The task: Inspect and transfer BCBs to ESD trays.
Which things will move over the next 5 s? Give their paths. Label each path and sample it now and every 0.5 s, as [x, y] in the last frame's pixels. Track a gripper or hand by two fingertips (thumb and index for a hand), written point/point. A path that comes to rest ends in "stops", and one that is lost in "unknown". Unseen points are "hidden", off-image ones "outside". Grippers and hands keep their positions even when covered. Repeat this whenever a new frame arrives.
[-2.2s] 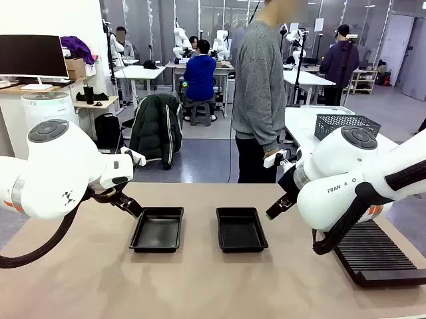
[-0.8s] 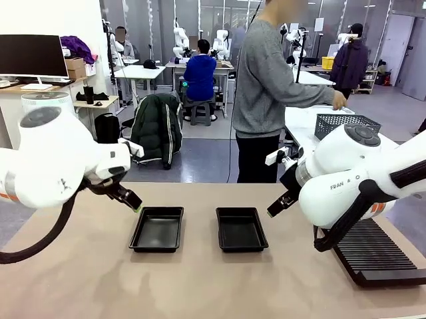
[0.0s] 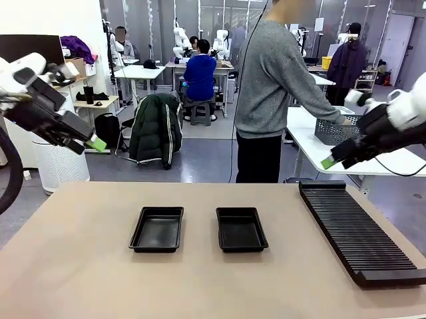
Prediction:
green circuit board: hidden hidden [351, 114] [347, 83] [333, 81] [329, 82] [328, 82] [327, 83] [326, 84] [324, 86] [322, 90]
hand on the left: [349, 128]/[352, 132] [352, 121]/[357, 124] [355, 115]/[361, 117] [351, 84]/[356, 86] [334, 81]/[338, 83] [330, 82]/[334, 84] [328, 83]/[331, 85] [323, 89]/[326, 91] [312, 100]/[315, 103] [308, 105]/[310, 108] [313, 100]/[316, 102]
hand on the right: outside outside outside outside [300, 106]/[299, 109] [326, 80]/[330, 78] [326, 84]/[331, 81] [324, 85]/[331, 80] [319, 88]/[331, 79] [316, 90]/[330, 80] [316, 90]/[326, 85]
robot's left gripper: [102, 148]/[83, 151] [79, 127]/[70, 143] [57, 120]/[59, 146] [46, 123]/[57, 152] [48, 124]/[56, 154] [51, 125]/[59, 155] [51, 125]/[59, 155] [49, 130]/[58, 161] stops
robot's right gripper: [344, 166]/[325, 165] [366, 165]/[358, 150] [377, 173]/[375, 148] [382, 169]/[389, 140] [382, 171]/[390, 142] [382, 171]/[391, 142] [383, 172]/[391, 143] stops

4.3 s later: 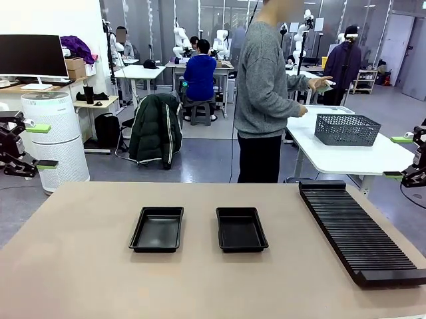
green circuit board: [325, 85] [323, 88] [321, 92] [321, 93] [322, 93] [324, 94] [329, 92] [334, 89] [338, 87] [338, 89] [336, 91]
hand on the left: [306, 108]/[308, 111] [311, 102]/[313, 104] [317, 96]/[319, 98] [320, 94]/[323, 95] [323, 93]/[326, 95] [325, 93]/[328, 94] [329, 91]/[332, 94] [332, 88]/[336, 93] [335, 86]/[339, 92] [336, 90]/[338, 94] [334, 94]/[337, 94]
hand on the right: [316, 90]/[331, 78] [316, 90]/[328, 83] [316, 91]/[324, 89] [316, 91]/[323, 91] [316, 90]/[322, 90] [316, 90]/[322, 90] outside outside outside outside outside

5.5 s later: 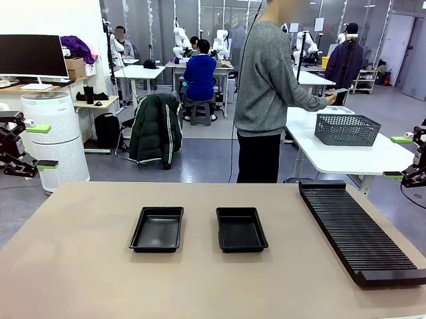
green circuit board: [336, 92] [335, 89] [325, 86] [323, 86] [323, 86] [311, 94] [300, 103] [319, 100] [343, 142] [345, 191] [344, 203]
hand on the left: [335, 94]/[337, 94] [335, 91]/[338, 92] [329, 90]/[330, 92] [330, 89]/[328, 92] [312, 98]/[314, 102] [313, 94]/[316, 97] [295, 102]/[296, 105] [257, 124]/[259, 128] [239, 137]/[241, 142] [240, 145]/[243, 148] [240, 147]/[244, 151]
hand on the right: outside [309, 90]/[313, 88] [318, 87]/[331, 81] [315, 90]/[331, 79] [315, 89]/[332, 75] [313, 92]/[322, 90] [302, 100]/[307, 102] [325, 96]/[329, 101] [347, 134]/[352, 139] [349, 182]/[355, 186] [348, 196]/[353, 199]

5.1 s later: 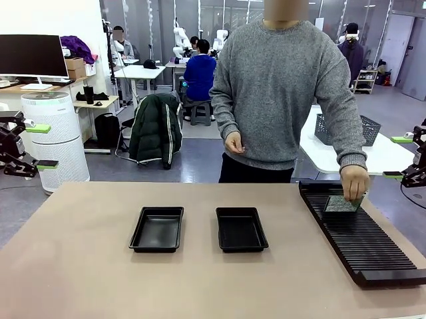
hand on the left: [240, 147]/[244, 151] [222, 158]/[223, 161] [202, 170]/[201, 173] [219, 177]/[217, 181] [239, 172]/[236, 177] [262, 163]/[260, 168] [278, 158]/[276, 162] [291, 156]/[288, 161] [307, 138]/[305, 144] [343, 108]/[343, 114] [347, 128]/[351, 133]
hand on the right: [347, 197]/[353, 200] [361, 163]/[371, 175] [304, 162]/[306, 169] [286, 155]/[287, 160] [282, 147]/[283, 152] [280, 138]/[279, 144] outside outside outside outside outside
robot's right gripper: [385, 174]/[392, 142] [385, 174]/[392, 142] [385, 174]/[392, 142] [391, 163]/[397, 132] [406, 139]/[406, 114] [402, 124]/[400, 114] [399, 123]/[408, 128] [394, 125]/[411, 140] [394, 127]/[410, 143] [393, 127]/[410, 143] [380, 141]/[396, 158]

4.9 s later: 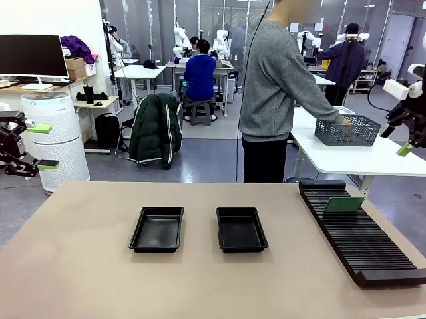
green circuit board: hidden hidden hidden [350, 114] [343, 94] [336, 90] [333, 90] [332, 92] [332, 92] [331, 92] [328, 97]
hand on the left: [348, 128]/[351, 133] [346, 128]/[349, 134] [348, 126]/[353, 130] [352, 111]/[358, 112] [346, 91]/[351, 93] [337, 86]/[341, 91] [331, 91]/[335, 94] [320, 101]/[321, 105] [317, 102]/[319, 106] [317, 101]/[319, 105] [320, 96]/[322, 99]
hand on the right: outside outside outside outside outside [332, 86]/[339, 82] [329, 90]/[340, 83] [324, 93]/[341, 81] [324, 94]/[342, 81] [324, 94]/[341, 82] [321, 94]/[335, 91]
robot's right gripper: [384, 137]/[400, 154] [370, 156]/[386, 174] [363, 172]/[378, 190] [356, 182]/[369, 200] [348, 187]/[361, 205] [344, 189]/[356, 207] [345, 192]/[355, 208] [346, 195]/[355, 207] [347, 198]/[352, 206] [348, 199]/[350, 203] [348, 199]/[349, 200]

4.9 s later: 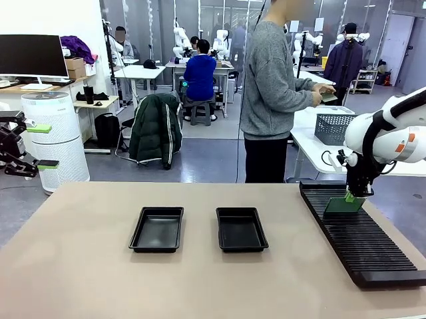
green circuit board: [345, 205] [345, 205] [349, 200] [360, 182] [380, 155] [391, 136] [398, 120] [401, 114] [401, 114] [387, 116] [331, 130]
green circuit board: [328, 97] [329, 98] [331, 95] [332, 95] [332, 95] [336, 94] [340, 92] [339, 94] [339, 97] [341, 98] [334, 94]
hand on the left: [320, 96]/[322, 99] [322, 97]/[324, 100] [329, 95]/[331, 99] [332, 95]/[334, 98] [332, 96]/[335, 98] [335, 93]/[337, 98] [338, 89]/[340, 97] [337, 94]/[339, 99] [337, 98]/[341, 99] [339, 100]/[343, 99] [330, 96]/[335, 97]
hand on the right: [321, 94]/[335, 90] [321, 94]/[333, 92] [322, 92]/[329, 92] [322, 91]/[328, 93] [322, 92]/[328, 93] [317, 92]/[324, 93] [312, 93]/[318, 93] [307, 94]/[311, 94] outside outside outside
robot's right gripper: [348, 199]/[349, 201] [349, 199]/[349, 200] [351, 195]/[352, 195] [362, 176]/[363, 176] [383, 148]/[384, 149] [404, 110]/[405, 110] [406, 104]/[407, 104] [406, 104]/[406, 104] [406, 104]/[406, 104] [395, 106]/[395, 106] [335, 121]/[335, 121]

